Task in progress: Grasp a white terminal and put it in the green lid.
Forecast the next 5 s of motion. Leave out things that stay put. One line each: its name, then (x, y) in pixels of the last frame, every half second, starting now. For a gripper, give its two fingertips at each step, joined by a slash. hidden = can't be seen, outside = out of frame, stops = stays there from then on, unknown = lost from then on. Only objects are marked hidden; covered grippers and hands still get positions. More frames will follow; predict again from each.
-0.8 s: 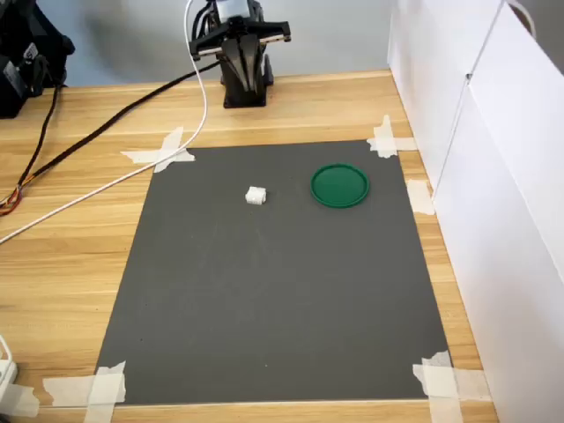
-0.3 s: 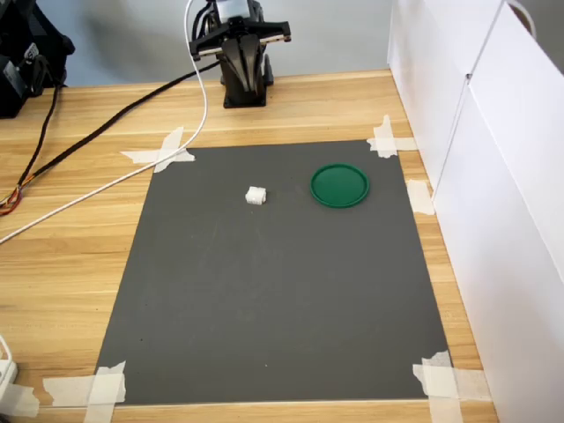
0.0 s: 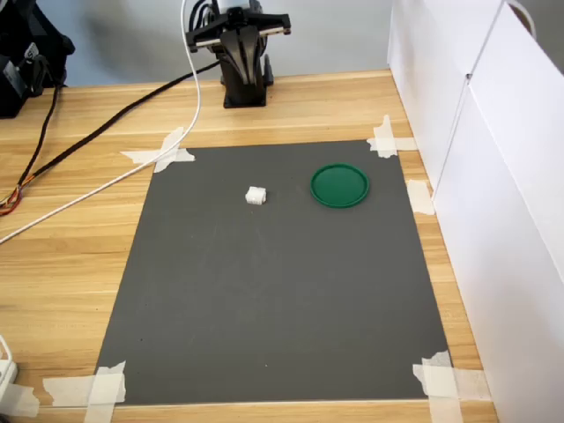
white terminal: (256, 196) (256, 196) (256, 196) (256, 196) (256, 196) (256, 196) (256, 196) (256, 196) (256, 196) (256, 197) (267, 166)
black robot gripper: (246, 84)/(252, 83) (237, 111)/(243, 110) (237, 132)/(243, 130) (239, 140)/(244, 137) (235, 152)/(248, 136) (233, 169)/(254, 141) (239, 186)/(258, 158) (245, 200)/(261, 173) (248, 202)/(260, 182) (252, 204)/(259, 190) (260, 174)/(271, 159)

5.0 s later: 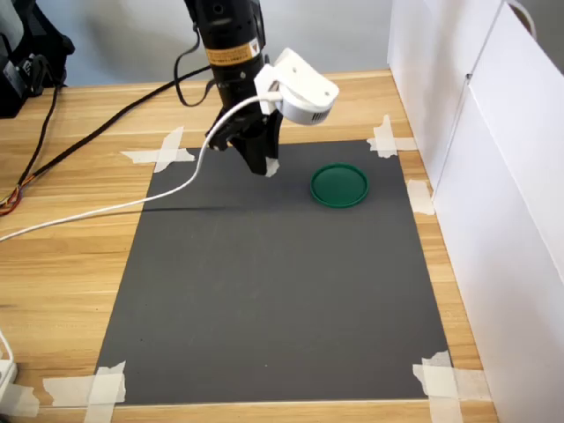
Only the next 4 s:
white terminal: (267, 166) (328, 139) (330, 159) (332, 178) (332, 187) stops
black robot gripper: (260, 174)/(271, 159) (323, 147)/(332, 132) (325, 167)/(334, 152) (328, 183)/(336, 168) (328, 184)/(340, 164) (232, 112)/(245, 104) outside outside (193, 95)/(199, 96)

